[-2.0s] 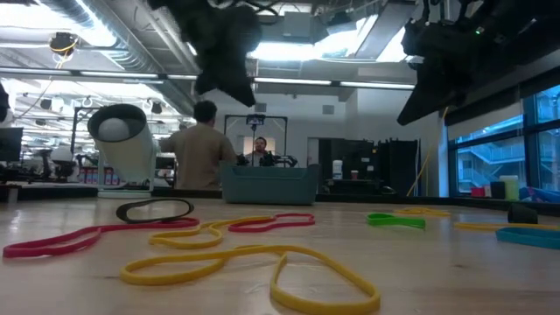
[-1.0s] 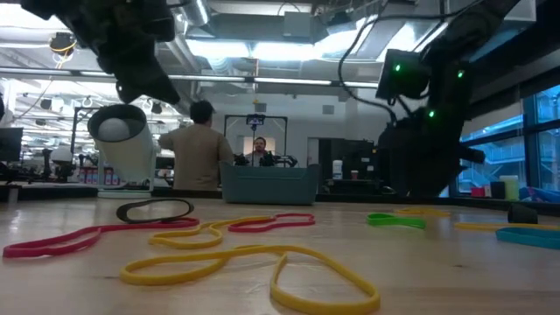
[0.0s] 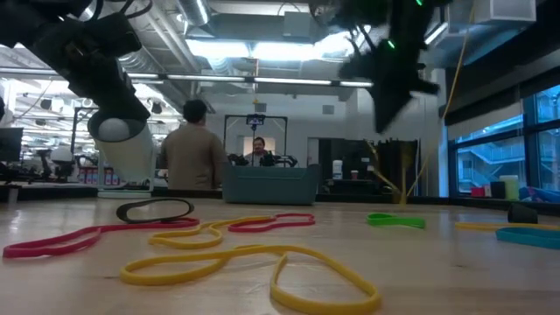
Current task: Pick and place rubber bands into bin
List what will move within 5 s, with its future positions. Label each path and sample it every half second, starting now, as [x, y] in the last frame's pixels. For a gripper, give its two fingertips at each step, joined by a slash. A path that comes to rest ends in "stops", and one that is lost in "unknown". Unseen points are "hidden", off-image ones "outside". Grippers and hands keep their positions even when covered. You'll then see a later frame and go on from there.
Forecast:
yellow rubber band: [393, 171] [302, 118] hidden hidden hidden hidden hidden hidden hidden hidden hidden
black rubber band: [155, 211] [155, 211] [155, 211] [155, 211] [155, 211] [155, 211] [154, 212] [149, 212] [150, 186] [204, 137] [240, 140]
robot's left gripper: [148, 117]/[148, 117] [153, 120]/[153, 120] [147, 125]/[147, 125] [145, 126]/[145, 126] [155, 114]/[155, 114] [175, 122]/[175, 122] [168, 183]/[162, 186] [151, 211]/[145, 217] [143, 186]/[143, 186] [205, 112]/[206, 112] [247, 137]/[247, 137]
robot's right gripper: [381, 136]/[381, 136] [300, 103]/[300, 103] [270, 160]/[271, 160] [272, 157]/[283, 159] [278, 104]/[285, 107] [355, 79]/[355, 79] [476, 95]/[476, 95] [511, 88]/[511, 89] [517, 86]/[516, 87] [483, 86]/[483, 86] [429, 104]/[429, 104]

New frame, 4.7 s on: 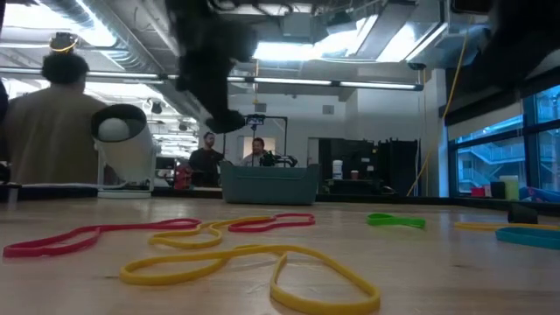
black rubber band: [225, 123] [250, 151] hidden hidden hidden hidden hidden hidden hidden hidden hidden
robot's left gripper: [224, 124]/[224, 124] [250, 152]/[250, 152] [257, 178]/[259, 179] [250, 160]/[254, 160] [264, 113]/[265, 113] [204, 133]/[204, 133] [160, 142]/[160, 141] [133, 146]/[133, 146] [131, 145]/[131, 145] [137, 144]/[137, 144] [136, 145]/[136, 145]
robot's right gripper: [469, 90]/[469, 91] [408, 111]/[409, 111] [395, 117]/[396, 117] [397, 118]/[397, 118] [396, 117]/[397, 118] [395, 115]/[395, 116] [419, 129]/[419, 130] [494, 145]/[496, 145] [531, 202]/outside [501, 216]/[553, 215] [519, 225]/[522, 225]

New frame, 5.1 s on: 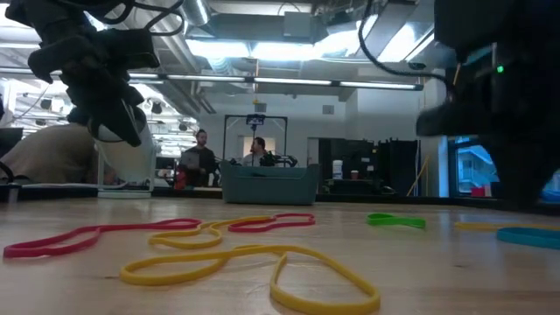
black rubber band: [521, 200] [390, 92] [307, 105] [303, 139] [299, 172] hidden hidden hidden hidden hidden hidden
red rubber band: [98, 237] [98, 237] [98, 237] [98, 237] [98, 237] [98, 237] [98, 237] [98, 237] [98, 237] [98, 237] [104, 228]
robot's left gripper: [138, 145]/[138, 145] [147, 141]/[147, 141] [159, 146]/[159, 146] [164, 149]/[164, 149] [160, 150]/[160, 150] [147, 152]/[147, 152] [136, 130]/[136, 130] [129, 110]/[129, 110] [158, 149]/[158, 149] [140, 204]/[142, 206] [124, 241]/[124, 241]
robot's right gripper: [516, 210]/[519, 210] [397, 101]/[398, 101] [306, 107]/[306, 107] [299, 174]/[301, 174] [294, 174]/[304, 176] [295, 147]/[300, 149] [294, 98]/[295, 99] [387, 82]/[387, 82] [454, 105]/[454, 106] [464, 102]/[464, 102] [463, 99]/[462, 100]

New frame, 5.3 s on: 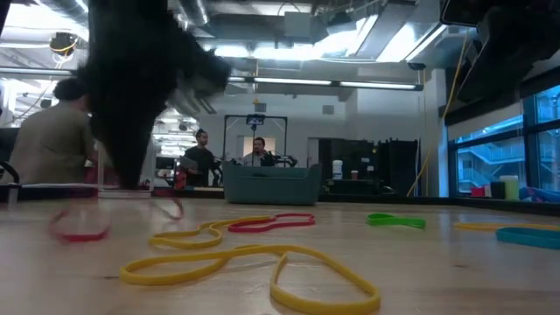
red rubber band: [114, 214] [184, 117] [254, 106] [266, 148] [268, 170] hidden hidden hidden hidden hidden hidden
robot's left gripper: [125, 189]/[125, 189] [190, 91]/[190, 91] [260, 98]/[260, 98] [273, 144]/[273, 144] [263, 180]/[263, 181] [255, 147]/[259, 148] [247, 113]/[247, 113] [214, 126]/[214, 126] [169, 115]/[169, 115] [153, 110]/[153, 110] [148, 110]/[148, 110]
robot's right gripper: [463, 99]/[462, 100] [443, 106]/[443, 106] [404, 147]/[404, 147] [379, 139]/[379, 139] [373, 136]/[373, 136] [373, 136]/[373, 136] [373, 136]/[373, 136] [368, 121]/[368, 121] [374, 119]/[374, 119] [369, 162]/[378, 163] [390, 208]/[404, 207]

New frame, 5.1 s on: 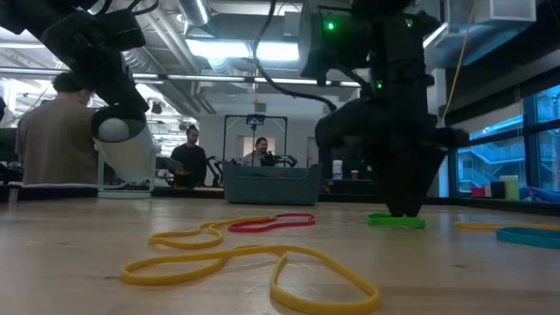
green rubber band: [396, 220] [396, 217] [329, 114] [291, 144] [292, 167] hidden hidden hidden hidden hidden hidden
robot's left gripper: [147, 110]/[147, 110] [148, 109]/[148, 109] [162, 101]/[162, 101] [165, 103]/[165, 103] [164, 105]/[164, 105] [163, 106]/[163, 106] [159, 105]/[159, 105] [156, 99]/[156, 99] [185, 87]/[185, 87] [267, 89]/[267, 89] [294, 155]/[302, 154]
robot's right gripper: [397, 216]/[410, 215] [401, 214]/[402, 214] [331, 107]/[331, 107] [293, 134]/[293, 134] [293, 163]/[295, 164] [294, 162]/[303, 164] [288, 135]/[294, 139] [297, 75]/[297, 76] [329, 91]/[329, 91] [450, 120]/[450, 120] [504, 135]/[504, 135]

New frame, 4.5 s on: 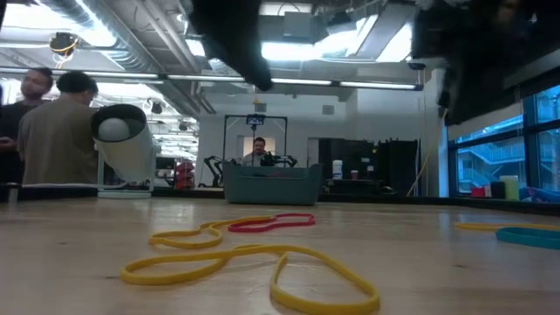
red rubber band: [272, 222] [272, 222] [272, 222] [272, 222] [282, 191] [281, 173] [275, 173] hidden hidden hidden hidden
robot's left gripper: [267, 89]/[267, 89] [294, 155]/[302, 154] [286, 196]/[294, 196] [282, 217]/[286, 218] [286, 158]/[286, 158] [286, 81]/[286, 81] [276, 139]/[276, 139] [270, 185]/[271, 186] [270, 143]/[274, 144] [247, 121]/[249, 120] [190, 130]/[190, 130]
robot's right gripper: [450, 120]/[450, 120] [504, 135]/[504, 135] [522, 132]/[521, 133] [508, 129]/[507, 129] [490, 128]/[490, 128] [467, 130]/[466, 131] [428, 134]/[428, 135] [419, 137]/[419, 137] [418, 137]/[419, 137] [419, 137]/[419, 137] [417, 131]/[417, 131]

